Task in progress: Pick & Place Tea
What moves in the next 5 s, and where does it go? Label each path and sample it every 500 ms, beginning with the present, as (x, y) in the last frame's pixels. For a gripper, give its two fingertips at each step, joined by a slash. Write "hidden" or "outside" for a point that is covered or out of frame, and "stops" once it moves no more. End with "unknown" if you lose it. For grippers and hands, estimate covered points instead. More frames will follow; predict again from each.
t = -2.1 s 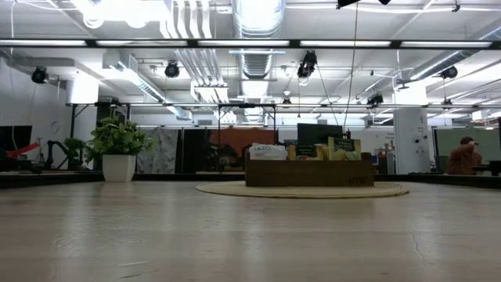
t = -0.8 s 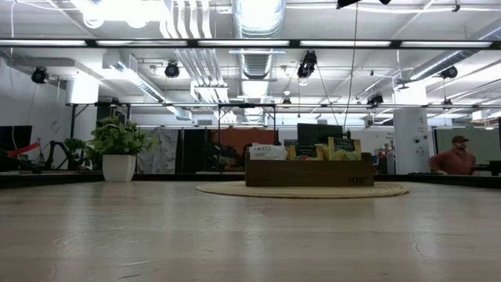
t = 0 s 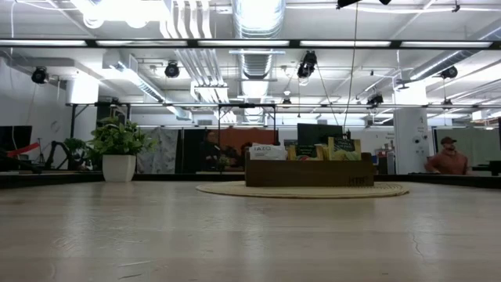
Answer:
white and orange Tazo tea packet: hidden (14, 78) (229, 9) (257, 46) (276, 86) (272, 114) (264, 135) (264, 139) (268, 151) (268, 161) (268, 161)
robot's left gripper: outside outside outside (239, 36)/(239, 36) (266, 69)/(266, 69) (263, 110)/(263, 110) (252, 118)/(252, 118) (252, 122)/(252, 122) (257, 131)/(257, 131) (254, 139)/(256, 134) (257, 115)/(258, 108)
robot's right gripper: (339, 6)/(339, 6) (339, 5)/(339, 5) (339, 5)/(339, 5) (340, 7)/(340, 7) (365, 5)/(365, 6) (375, 3)/(375, 3) stops

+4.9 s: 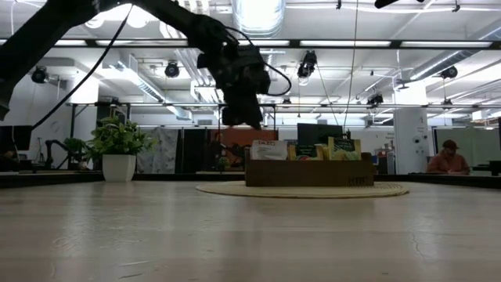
robot's left gripper: (256, 127)/(258, 121) (255, 62)/(255, 56) (219, 30)/(219, 30) (183, 25)/(183, 25) (152, 21)/(152, 21) (129, 40)/(129, 40) (116, 54)/(116, 54) (110, 63)/(110, 63) stops
robot's right gripper: (376, 7)/(376, 7) (378, 10)/(378, 11) (371, 27)/(371, 27) (385, 36)/(385, 36) (396, 66)/(396, 66) (409, 66)/(409, 66) (406, 66)/(406, 66) (397, 64)/(397, 64) stops

